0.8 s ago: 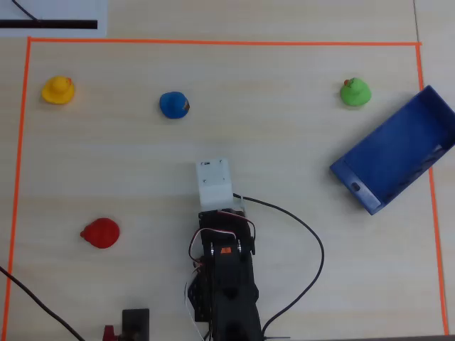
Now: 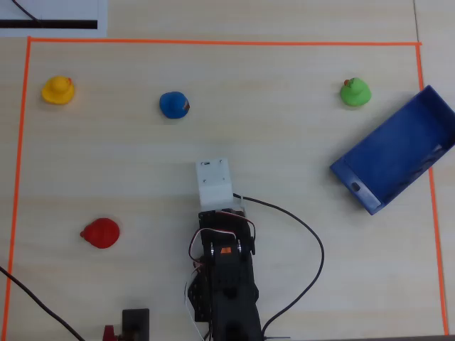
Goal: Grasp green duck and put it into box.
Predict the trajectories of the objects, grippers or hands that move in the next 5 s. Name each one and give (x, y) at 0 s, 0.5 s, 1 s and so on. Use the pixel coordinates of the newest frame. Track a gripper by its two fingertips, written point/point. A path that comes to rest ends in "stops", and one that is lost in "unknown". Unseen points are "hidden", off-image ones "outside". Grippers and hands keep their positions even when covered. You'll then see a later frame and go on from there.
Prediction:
gripper: (220, 213)/(218, 213) (220, 213)/(217, 213) (220, 213)/(220, 213) (220, 213)/(220, 213) (244, 135)/(244, 135) (389, 29)/(374, 13) (387, 58)/(371, 42) (363, 87)/(343, 70) (362, 92)/(353, 86) (361, 93)/(358, 91) (398, 74)/(395, 71)

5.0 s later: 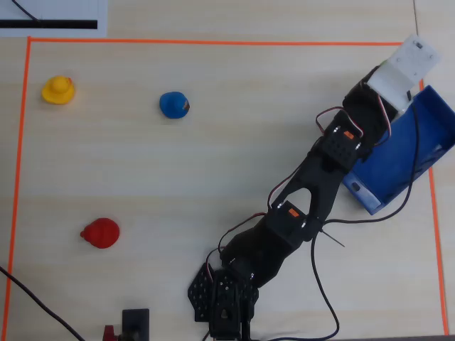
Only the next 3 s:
gripper: (398, 74)/(395, 71) (432, 144)/(429, 140) (410, 134)/(404, 126) (397, 126)/(384, 111) (233, 197)/(233, 197) (223, 212)/(223, 212) (221, 214)/(219, 214)

